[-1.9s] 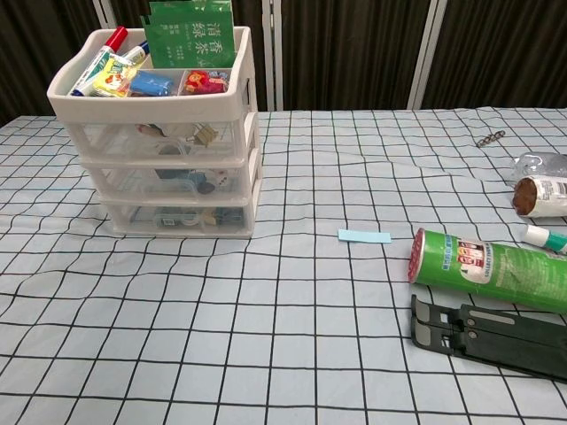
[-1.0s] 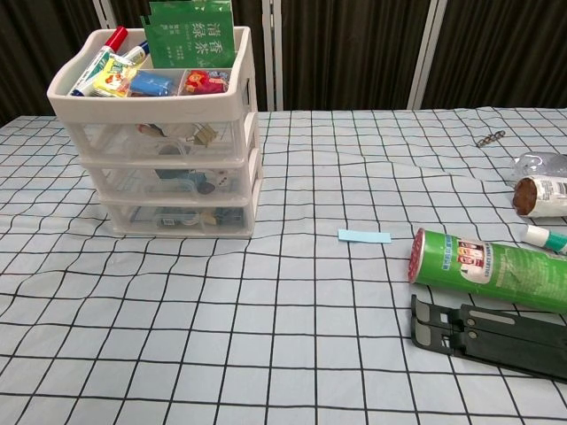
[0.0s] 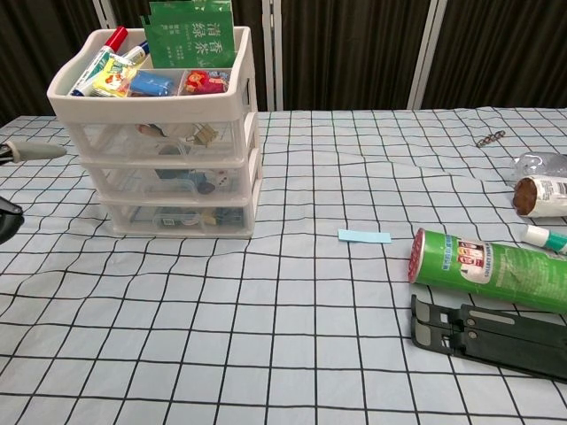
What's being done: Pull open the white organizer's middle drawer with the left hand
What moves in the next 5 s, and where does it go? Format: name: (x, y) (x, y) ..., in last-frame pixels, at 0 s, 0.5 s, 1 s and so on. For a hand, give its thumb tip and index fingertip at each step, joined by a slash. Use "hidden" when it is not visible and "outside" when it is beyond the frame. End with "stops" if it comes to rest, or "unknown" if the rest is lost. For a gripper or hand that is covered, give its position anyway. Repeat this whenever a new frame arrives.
left robot hand: (0, 184)/(66, 151) (53, 182)/(121, 152) (86, 183)/(147, 156) (115, 182)/(170, 155) (133, 181)/(186, 154) (138, 185)/(190, 154) (133, 187)/(189, 156) (129, 188)/(188, 160) (123, 189)/(179, 160) (141, 187)/(191, 159) (146, 191)/(198, 162)

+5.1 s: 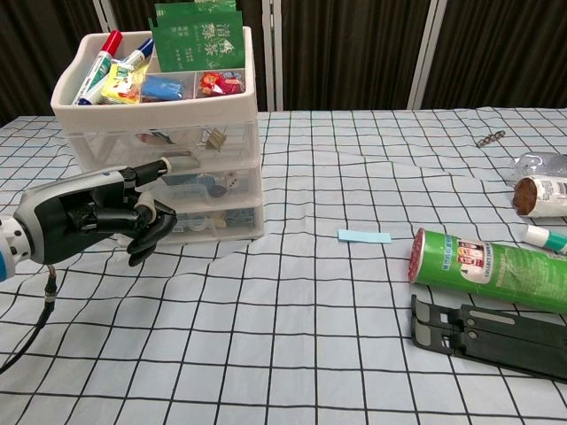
clear plastic drawer: (167, 139) (165, 144) (163, 148) (163, 148) (163, 148) (163, 148) (163, 148) (161, 155) (155, 173) (152, 185) (152, 184)
white bundle with black loop: (184, 133) (182, 138) (180, 141) (180, 141) (180, 141) (180, 141) (180, 141) (177, 149) (169, 169) (164, 182) (164, 183)
white ball: hidden (115, 129) (113, 131) (113, 131) (113, 131) (113, 131) (113, 131) (111, 137) (102, 151) (86, 179) (74, 209)
yellow binder clip: (214, 140) (214, 146) (213, 149) (213, 149) (213, 149) (213, 149) (213, 149) (213, 155) (211, 174) (209, 188) (209, 189)
short wooden pencil: (158, 141) (156, 148) (155, 151) (155, 151) (155, 151) (155, 151) (155, 151) (150, 159) (138, 178) (132, 190) (131, 191)
left robot hand: (146, 192)/(199, 163) (140, 202)/(198, 170) (116, 210)/(178, 178) (64, 229)/(143, 186) (3, 172)/(89, 124) (28, 142)/(104, 113) (74, 151)/(141, 132) (88, 155)/(153, 149) (86, 157)/(153, 172) (68, 149)/(143, 168) (49, 77)/(131, 108)

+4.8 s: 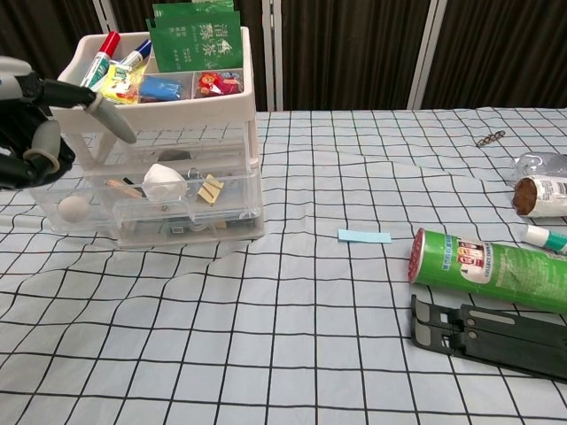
white bundle with black loop: (164, 183) (164, 183) (164, 183) (164, 183) (164, 183) (164, 183) (164, 183) (164, 183) (165, 186) (165, 188) (156, 159)
short wooden pencil: (131, 191) (131, 191) (131, 191) (131, 191) (131, 191) (131, 191) (131, 191) (133, 192) (138, 195) (145, 197) (145, 194)
left robot hand: (51, 122)/(135, 142) (46, 10)/(127, 58) (98, 124)/(197, 2) (124, 114)/(169, 54) (140, 139)/(170, 98) (139, 157)/(175, 121) (129, 175)/(166, 143) (133, 183)/(164, 155) (135, 192)/(164, 169) (138, 195)/(163, 177) (142, 166)/(147, 148)

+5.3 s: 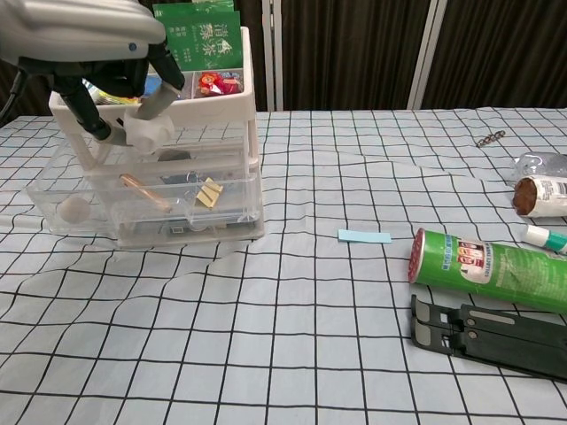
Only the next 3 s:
white bundle with black loop: (148, 131) (59, 62) hidden (1, 191) (38, 224) (58, 247) (59, 248)
left robot hand: (135, 140)/(139, 117) (53, 80)/(44, 45) outside (0, 204)/(0, 175) (23, 224)/(16, 179) (23, 228)/(29, 158) outside

